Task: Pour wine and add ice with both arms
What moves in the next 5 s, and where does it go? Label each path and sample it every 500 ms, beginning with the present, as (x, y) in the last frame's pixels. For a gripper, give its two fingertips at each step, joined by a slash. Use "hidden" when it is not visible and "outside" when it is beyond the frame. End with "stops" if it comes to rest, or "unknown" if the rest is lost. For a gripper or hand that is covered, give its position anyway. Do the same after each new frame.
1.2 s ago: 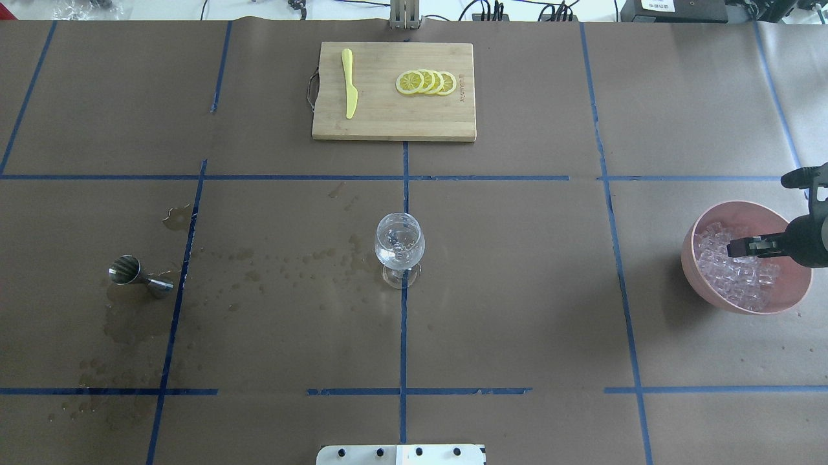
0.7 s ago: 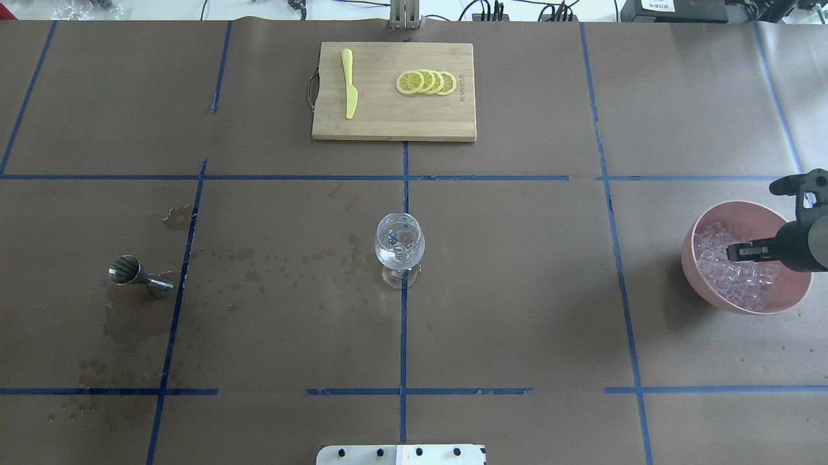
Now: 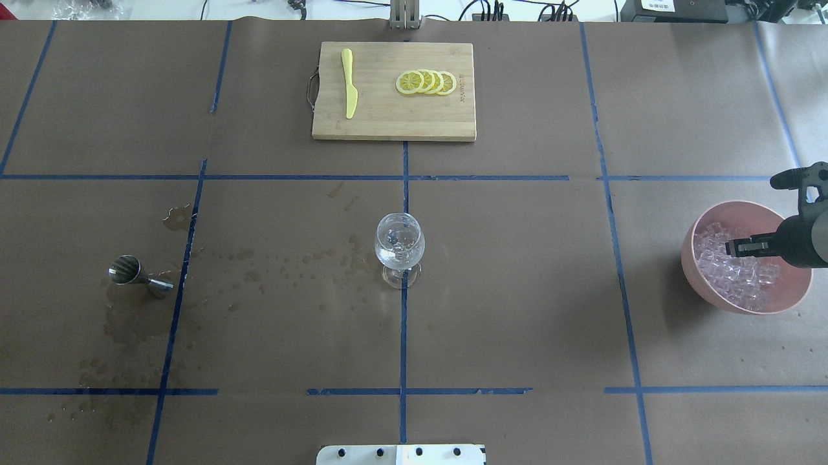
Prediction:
clear ice cube: (731, 254) (660, 208) (520, 199) (426, 212) hidden hidden hidden (400, 240) stops
robot's right gripper: (730, 236)/(745, 234) (637, 186)/(654, 184) (514, 194)/(532, 194) (405, 209)/(424, 210) (388, 226)/(406, 227) (380, 231)/(416, 232) (391, 201)/(456, 200) (552, 119)/(616, 110) (754, 91)/(812, 73) outside outside

